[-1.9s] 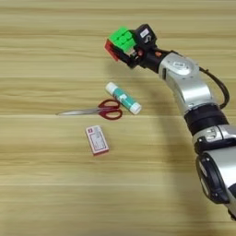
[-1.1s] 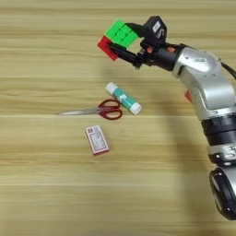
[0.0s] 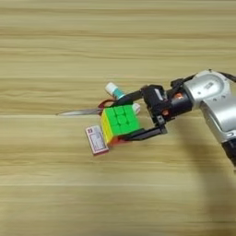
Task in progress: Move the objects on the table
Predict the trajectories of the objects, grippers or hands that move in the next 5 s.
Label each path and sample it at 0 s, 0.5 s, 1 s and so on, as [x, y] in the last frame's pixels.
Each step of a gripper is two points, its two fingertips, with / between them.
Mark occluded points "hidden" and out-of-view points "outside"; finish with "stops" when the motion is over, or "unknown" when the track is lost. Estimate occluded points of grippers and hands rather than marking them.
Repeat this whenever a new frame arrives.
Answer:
Rubik's cube: [121, 125] [118, 163] stops
teal and white glue stick: [124, 98] [124, 98] [124, 98] [124, 98] [124, 98] [124, 98] [124, 98] [124, 97] [126, 93] [124, 82] [123, 71]
red-handled scissors: [94, 110] [94, 110] [94, 110] [94, 110] [94, 110] [94, 110] [95, 111] [97, 110] [99, 108] stops
black two-finger gripper: [118, 138]/[110, 107] [118, 176]/[105, 147] [119, 177]/[102, 141] [112, 131]/[103, 89] [109, 92]/[118, 61] [112, 98]/[127, 75] [113, 101]/[128, 83] [115, 98]/[125, 85] [117, 96]/[124, 87] [116, 84]/[122, 75] [115, 73]/[121, 63]

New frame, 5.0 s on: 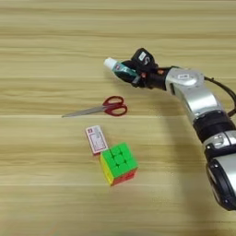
teal and white glue stick: [123, 71] [129, 87] [136, 104] [145, 127] [142, 133] stops
black two-finger gripper: [115, 73]/[121, 63] [121, 91]/[125, 80] [128, 110]/[129, 97] [135, 133]/[135, 119] [135, 142]/[135, 125] [129, 127]/[130, 99] [117, 95]/[128, 68] [109, 98]/[122, 75] [106, 108]/[118, 84] [104, 115]/[115, 91] [105, 114]/[114, 92]

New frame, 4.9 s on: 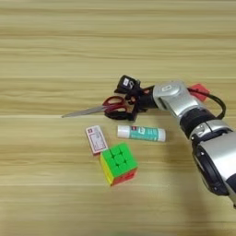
teal and white glue stick: [142, 133] [142, 133] [142, 133] [142, 133] [142, 134] [141, 138] [141, 142] [141, 145] [141, 148] stops
red-handled scissors: [99, 109] [100, 108] [101, 108] [106, 109] [117, 112] [124, 113] [131, 114] [133, 115] stops
black two-finger gripper: [105, 114]/[114, 92] [105, 113]/[113, 94] [107, 112]/[113, 95] [113, 113]/[118, 96] [124, 117]/[128, 99] [130, 121]/[136, 101] [137, 126]/[144, 103] [147, 110]/[158, 87] [161, 82]/[176, 60] [171, 75]/[190, 57] [179, 84]/[202, 72]

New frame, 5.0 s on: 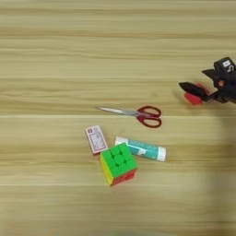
small red block: [197, 94] [197, 94] [197, 94] [198, 94] [193, 81] [177, 66] [149, 73] [129, 97] [121, 119] [121, 122] [121, 122]
black two-finger gripper: [179, 84]/[202, 72] [181, 89]/[205, 78] [183, 93]/[206, 84] [187, 92]/[204, 85] [181, 80]/[198, 72] [166, 66]/[181, 56] [139, 77]/[150, 61] [121, 103]/[127, 85] [112, 123]/[117, 104] [109, 114]/[114, 91] [118, 84]/[133, 60]

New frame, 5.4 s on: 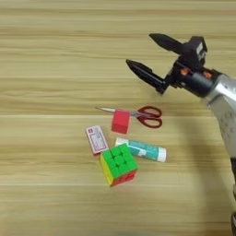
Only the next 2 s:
black two-finger gripper: [126, 60]/[149, 35] [142, 100]/[168, 74] [128, 136]/[154, 105] [104, 170]/[131, 135] [98, 171]/[127, 139]

